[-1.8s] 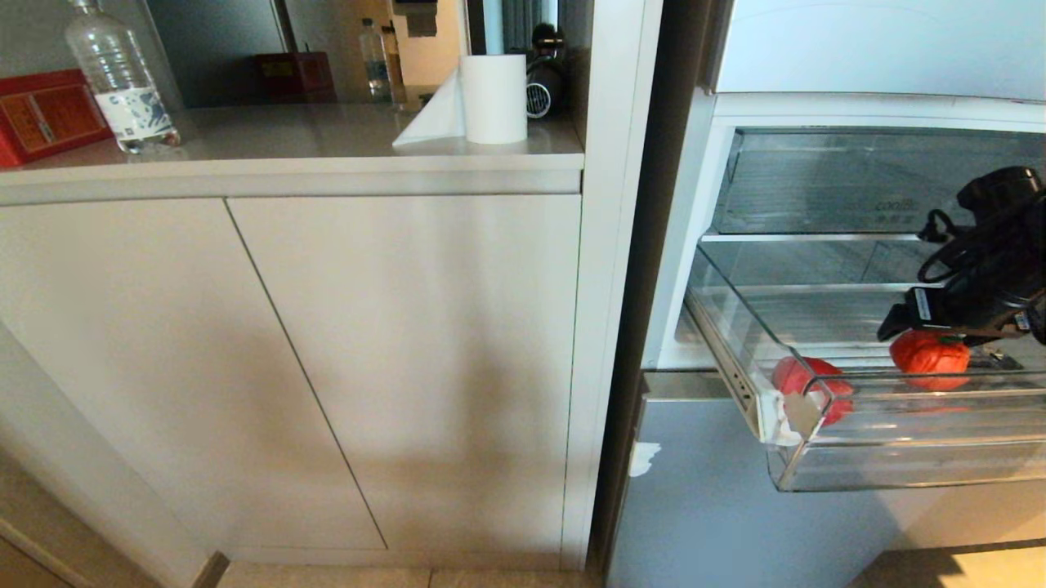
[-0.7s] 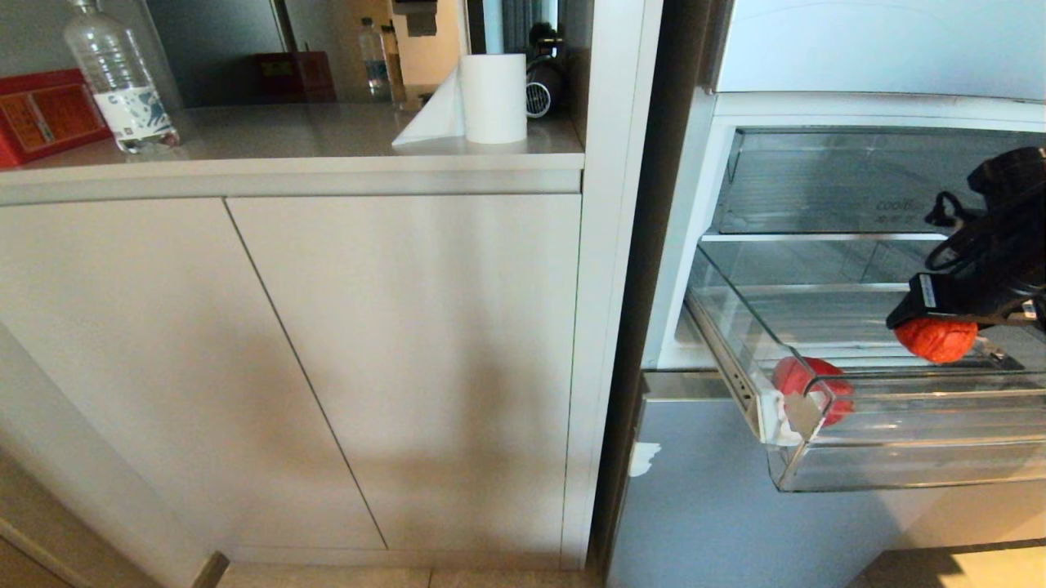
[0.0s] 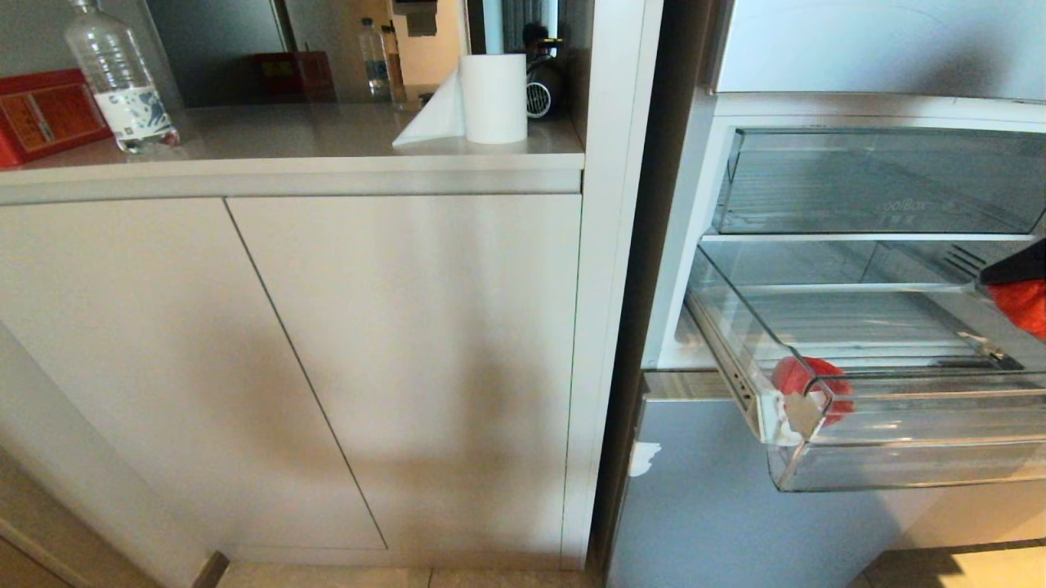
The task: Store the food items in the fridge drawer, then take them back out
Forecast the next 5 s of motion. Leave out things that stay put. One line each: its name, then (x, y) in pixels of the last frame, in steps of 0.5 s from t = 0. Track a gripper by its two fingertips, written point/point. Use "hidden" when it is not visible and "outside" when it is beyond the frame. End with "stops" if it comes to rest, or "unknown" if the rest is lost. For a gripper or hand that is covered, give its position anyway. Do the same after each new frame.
red apple: (812, 390) (809, 390) (809, 390) (809, 390) (809, 390) (746, 375) (615, 357) (502, 355) stops
robot's right gripper: (963, 246)/(1038, 253) outside (1044, 539)/outside outside outside outside outside outside outside stops

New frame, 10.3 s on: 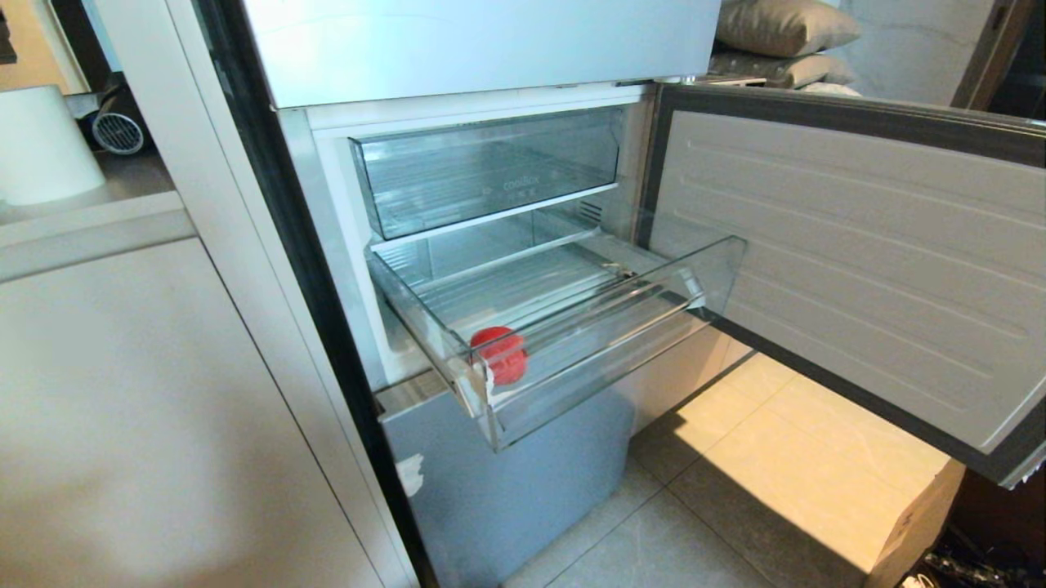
red apple: (499, 356) (597, 355) (682, 367) (671, 400) (664, 426) stops
robot's right gripper: outside outside outside outside outside outside (977, 499)/(979, 499) (769, 362)/(800, 360) (671, 381)/(728, 379) (642, 377)/(705, 376) (634, 396)/(699, 394)

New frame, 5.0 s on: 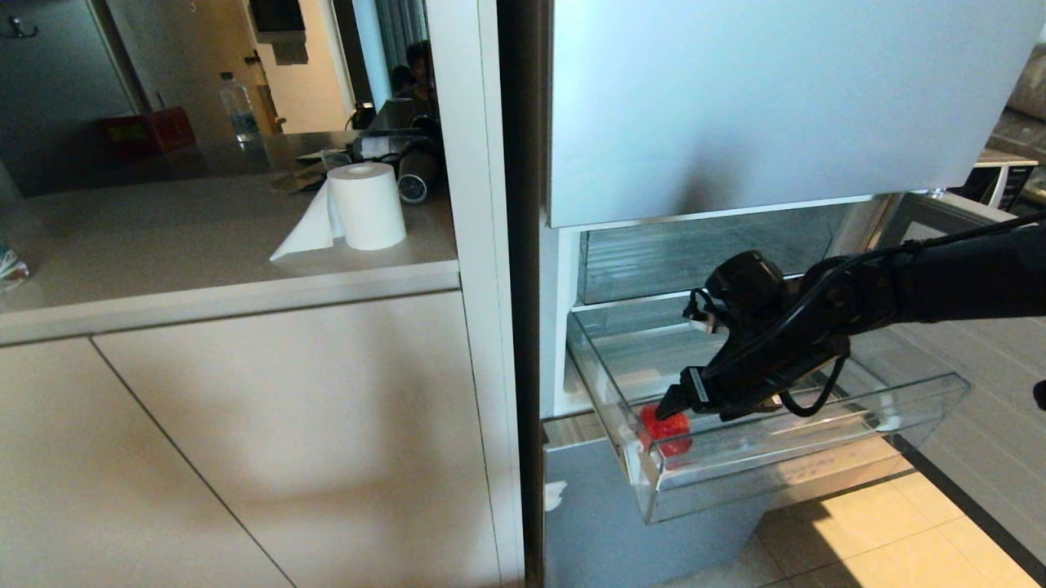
red apple: (664, 431) (660, 431) (664, 426) (664, 426) (665, 426) (665, 427) (664, 427) (663, 427) (663, 420) (662, 413) (668, 390)
robot's right gripper: (634, 396)/(699, 394) (626, 410)/(691, 407) (611, 382)/(677, 386) (621, 381)/(687, 379) (620, 387)/(685, 380) (619, 389)/(685, 382) (614, 399)/(680, 390) (613, 404)/(679, 395) (612, 409)/(678, 401) (624, 409)/(665, 404) (623, 363)/(664, 360)

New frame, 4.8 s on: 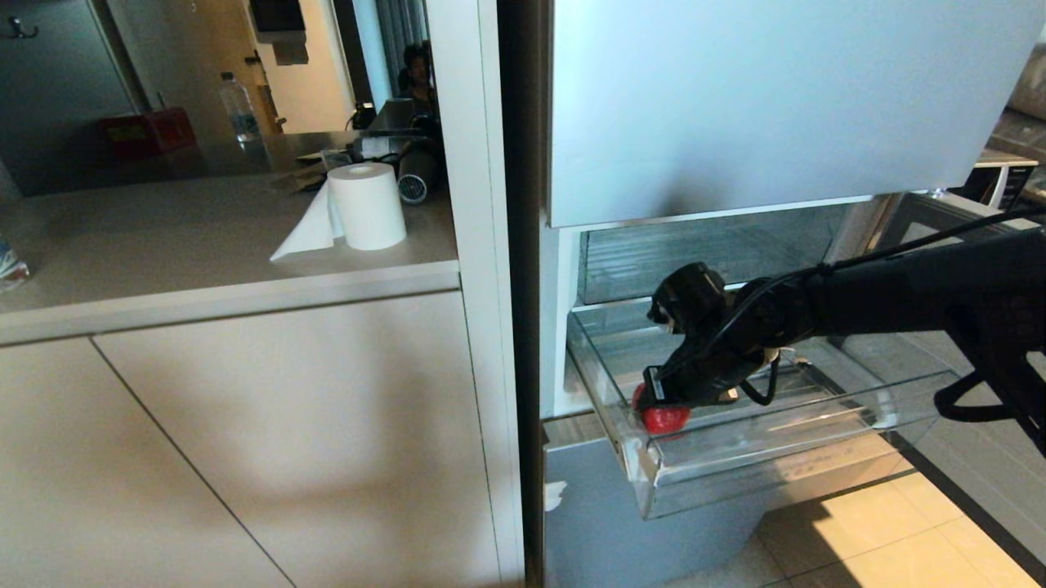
red apple: (662, 408) (687, 364) (774, 344) (1016, 422) (1041, 567) (1027, 586) (1036, 586) (1038, 586) hidden (1044, 586) (1044, 586)
robot's right gripper: (619, 386)/(660, 383) (637, 343)/(680, 340) (717, 315)/(772, 311) (1014, 402)/outside outside outside outside outside outside outside outside

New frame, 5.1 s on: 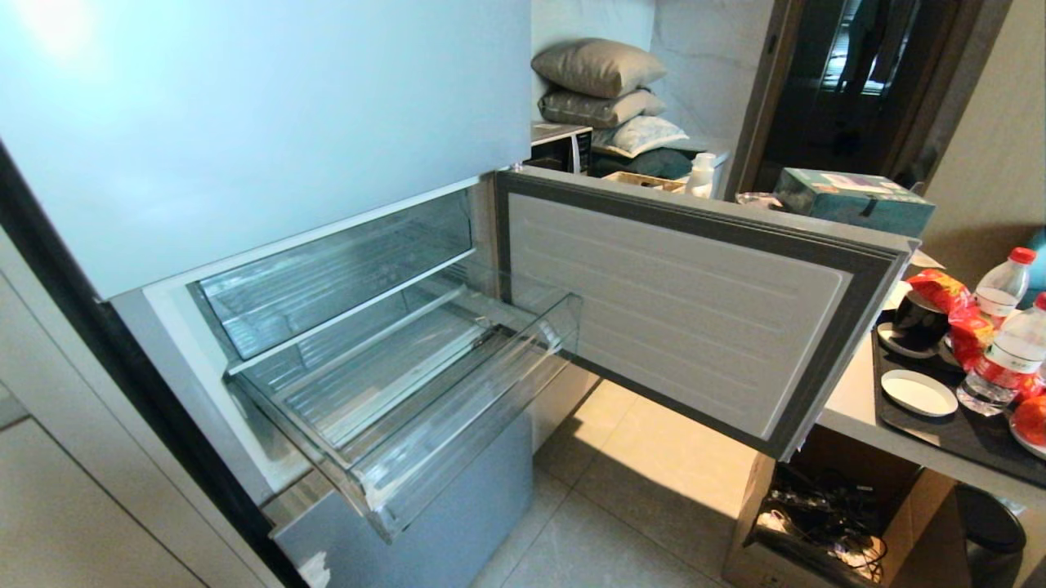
red apple: (1044, 586) (1026, 497) (1007, 407) (975, 369) (950, 371) (935, 378) (922, 376) (915, 372) stops
robot's right gripper: outside (1010, 389)/outside (984, 345)/(1034, 371) (941, 330)/(985, 351) (905, 337)/(944, 357) (895, 347)/(934, 366) (888, 344)/(939, 369) (887, 338)/(948, 367) (895, 322)/(962, 354) (957, 317)/(993, 333) (1013, 428)/(1015, 428)

